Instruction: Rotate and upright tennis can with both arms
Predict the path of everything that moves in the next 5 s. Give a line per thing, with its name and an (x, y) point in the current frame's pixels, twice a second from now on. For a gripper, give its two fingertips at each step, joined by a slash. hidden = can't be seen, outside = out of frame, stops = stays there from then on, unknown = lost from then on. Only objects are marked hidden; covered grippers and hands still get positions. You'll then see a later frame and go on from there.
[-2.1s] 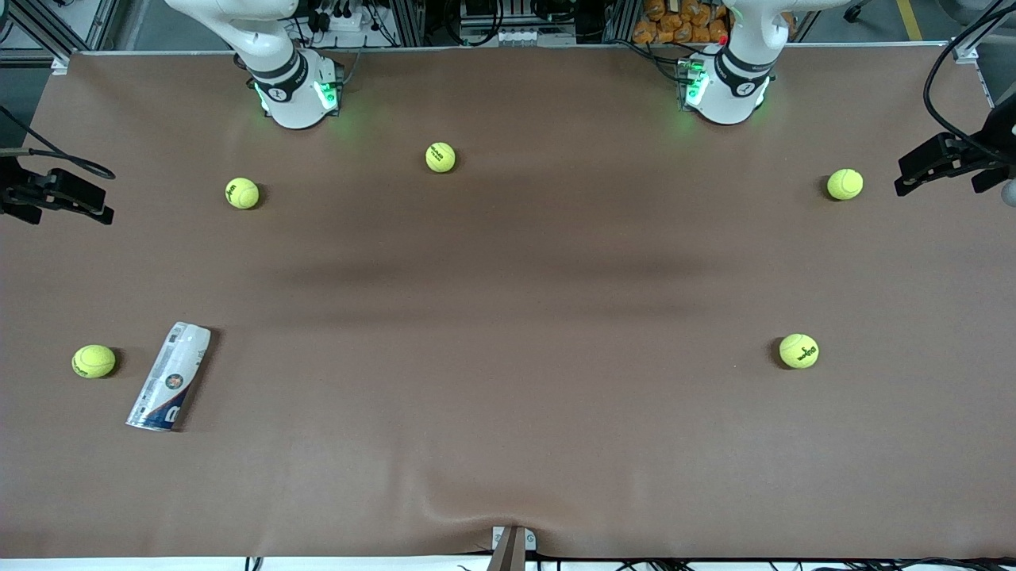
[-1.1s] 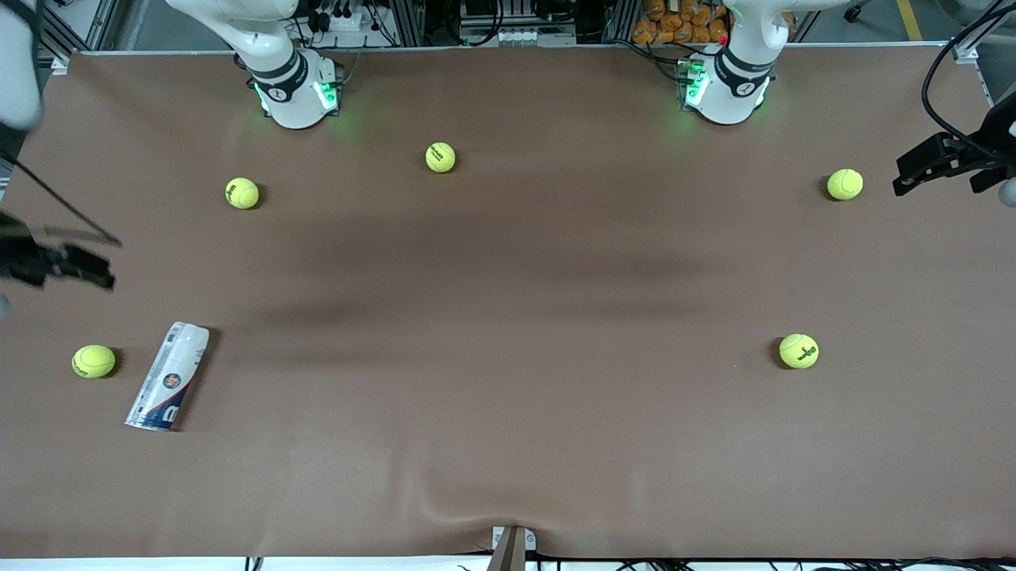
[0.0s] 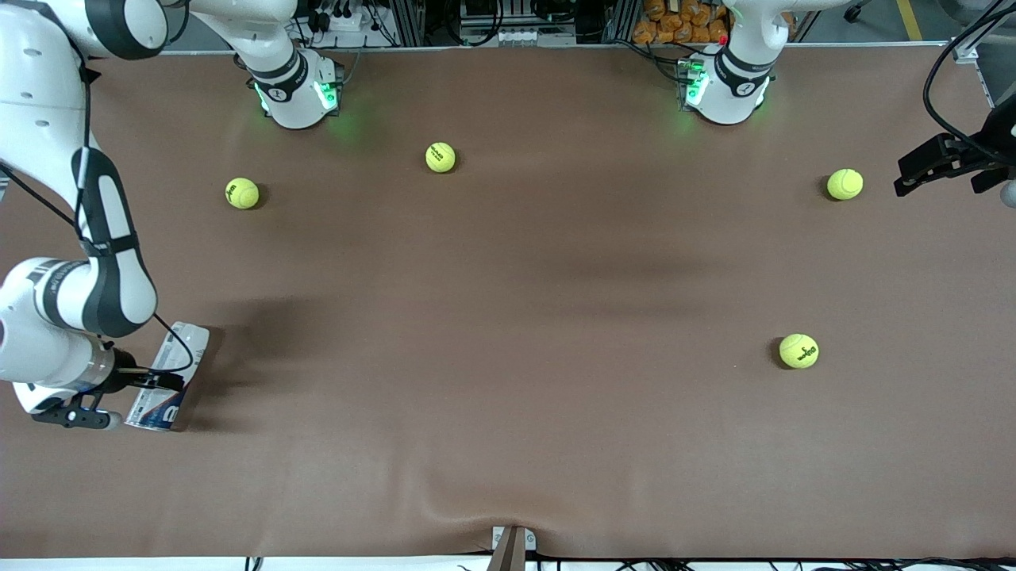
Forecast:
white and blue tennis can: (168, 376) (171, 376) (175, 377) (190, 380) (252, 375) (368, 352) (460, 332) (493, 321) (507, 316) (514, 317) (521, 317)
robot's right gripper: (134, 381)/(177, 386) (147, 377)/(188, 383) (156, 377)/(194, 382) (169, 384)/(203, 382) (231, 392)/(270, 380) (362, 360)/(397, 334) (450, 350)/(472, 314) (496, 343)/(504, 308) (515, 336)/(518, 303) (522, 334)/(521, 305) (529, 336)/(527, 300)

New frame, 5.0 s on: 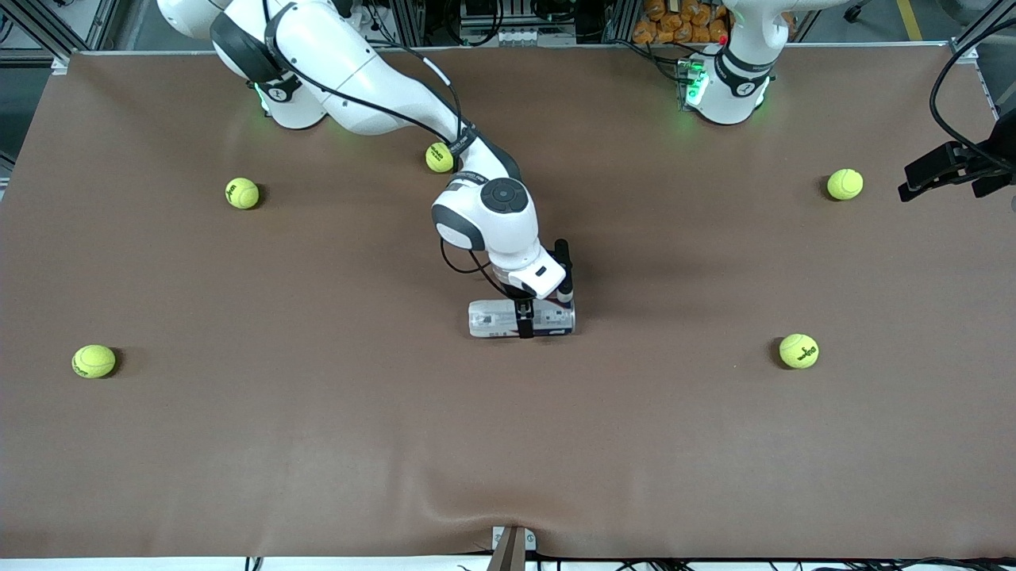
robot's left gripper: (904, 196)/(972, 191) (896, 196)/(965, 193) (874, 207)/(941, 205) (844, 228)/(907, 228) (835, 239)/(895, 238) (772, 252)/(816, 254) (716, 287)/(751, 288) (647, 302)/(680, 302) (619, 312)/(639, 315) (589, 307)/(604, 313) (577, 309)/(589, 313)
robot's right gripper: (529, 336)/(527, 300) (519, 311)/(534, 275) (461, 308)/(500, 282) (311, 337)/(364, 326) (140, 314)/(197, 307) (33, 245)/(87, 244) (30, 212)/(90, 212) (13, 213)/(78, 211) (25, 216)/(96, 209) stops

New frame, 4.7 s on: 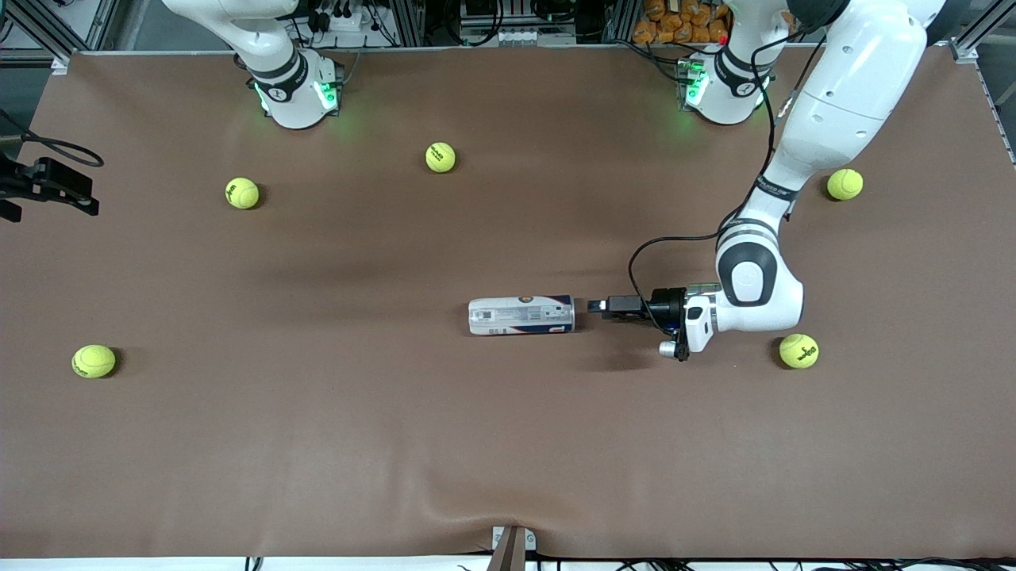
white and blue tennis can: (521, 316) (521, 316) (521, 316) (517, 316) (510, 318) (504, 319) (498, 307) (494, 293) (506, 284) (519, 275) (525, 277)
robot's left gripper: (588, 308)/(601, 314) (568, 306)/(580, 312) (557, 308)/(567, 314) (553, 312)/(556, 314) (549, 315)/(549, 316) (527, 318)/(528, 318) (506, 307)/(508, 307) (489, 295)/(491, 295) (497, 273)/(499, 272) (510, 264)/(512, 263) (509, 261)/(511, 261)
robot's right gripper: (22, 215)/(94, 209) (20, 215)/(92, 209) (20, 215)/(92, 209) (20, 215)/(92, 209) (19, 215)/(91, 209) (19, 215)/(91, 209) (19, 215)/(91, 209) (15, 222)/(88, 216) (28, 247)/(99, 241) (23, 257)/(96, 251) (24, 257)/(96, 251)

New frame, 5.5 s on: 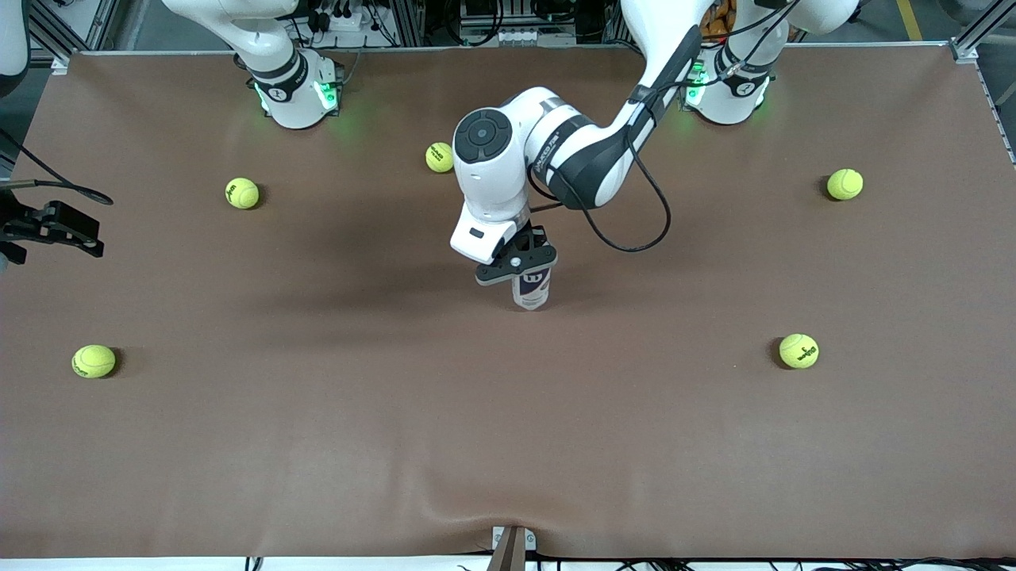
robot's left gripper: (510, 264)/(512, 264) (506, 268)/(508, 267) (504, 271)/(510, 270) (489, 277)/(525, 266) (482, 277)/(530, 264) (514, 276)/(568, 262) (612, 273)/(672, 262) (720, 284)/(785, 280) (834, 283)/(902, 283) (851, 243)/(920, 244) (852, 198)/(921, 198)
robot's right gripper: (26, 257)/(98, 251) (41, 248)/(107, 252) (49, 245)/(110, 255) (53, 245)/(114, 254) (45, 230)/(105, 240) (42, 219)/(105, 225) (26, 203)/(90, 209) stops

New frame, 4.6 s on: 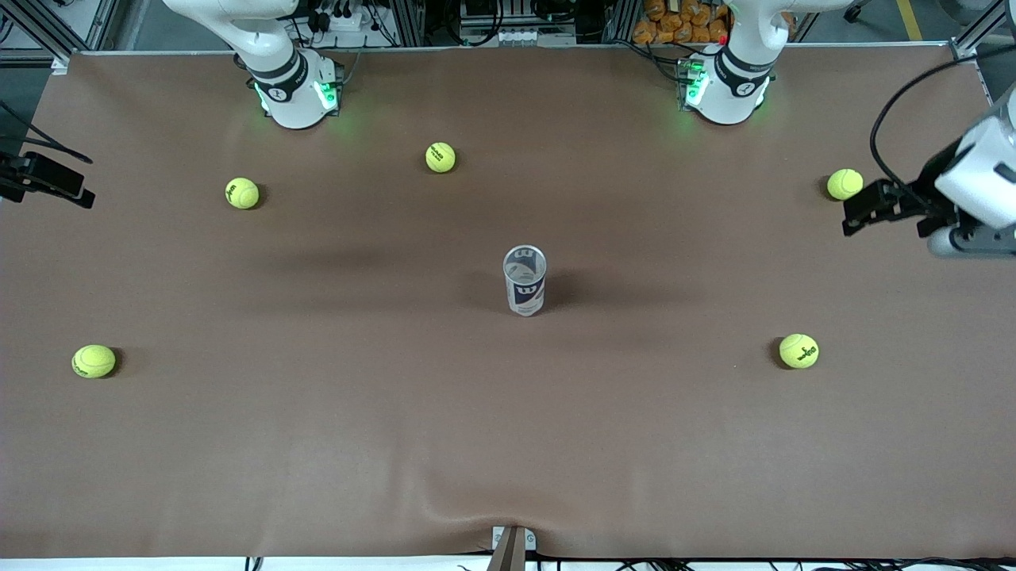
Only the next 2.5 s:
robot's left gripper: (848, 232)/(917, 233) (849, 192)/(917, 192) (871, 202)/(938, 199) (872, 202)/(939, 199) (891, 201)/(958, 196) (889, 201)/(957, 197)

